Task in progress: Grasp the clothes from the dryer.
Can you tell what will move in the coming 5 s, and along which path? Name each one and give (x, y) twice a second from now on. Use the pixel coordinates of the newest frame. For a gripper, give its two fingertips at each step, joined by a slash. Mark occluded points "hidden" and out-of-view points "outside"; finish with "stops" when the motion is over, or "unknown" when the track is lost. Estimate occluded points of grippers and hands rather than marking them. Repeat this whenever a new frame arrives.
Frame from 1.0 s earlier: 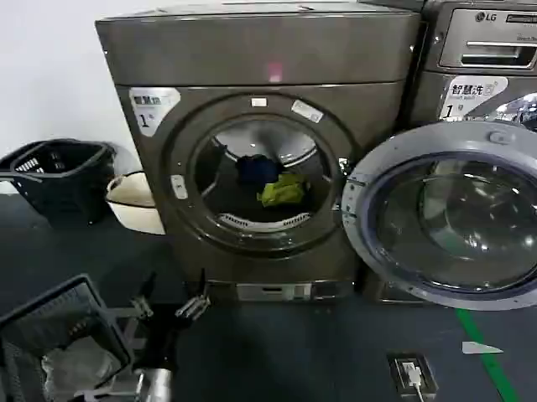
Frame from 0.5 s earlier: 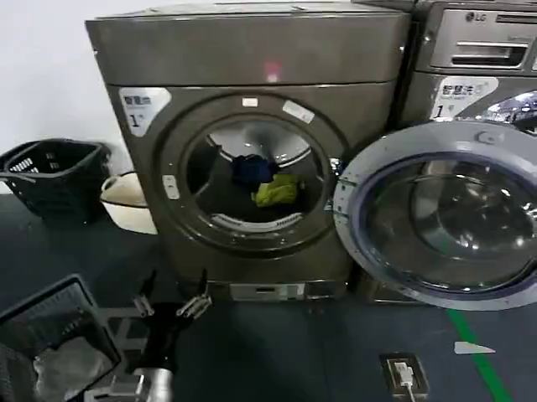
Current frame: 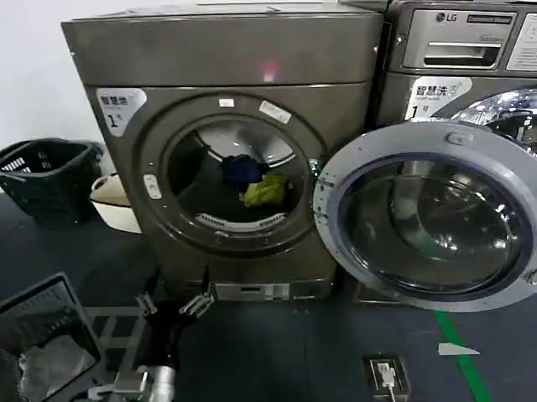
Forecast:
yellow-green garment: (265, 190) (249, 190) (249, 192) (249, 198) (247, 208) (246, 218) (246, 230) (246, 244) (246, 255) stops
black two-finger gripper: (159, 267)/(207, 265) (161, 264)/(210, 263) (160, 262)/(208, 262) (157, 259)/(206, 260) (156, 259)/(206, 258) (156, 258)/(206, 257) (156, 258)/(206, 257) (157, 256)/(206, 256) (160, 251)/(208, 251) (177, 232)/(216, 233) (196, 222)/(229, 225)

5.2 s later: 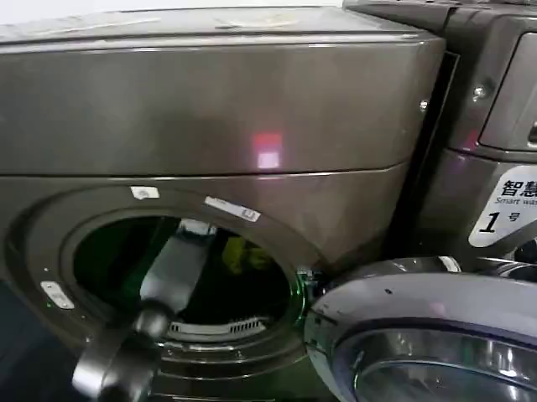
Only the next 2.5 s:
yellow-green garment: (246, 255) (241, 258) (231, 260) (224, 260) (237, 252) (235, 239)
black two-finger gripper: (205, 221)/(236, 225) (220, 240)/(249, 249) (225, 251)/(246, 262) (225, 256)/(236, 261) (228, 242)/(237, 246) (224, 225)/(233, 228)

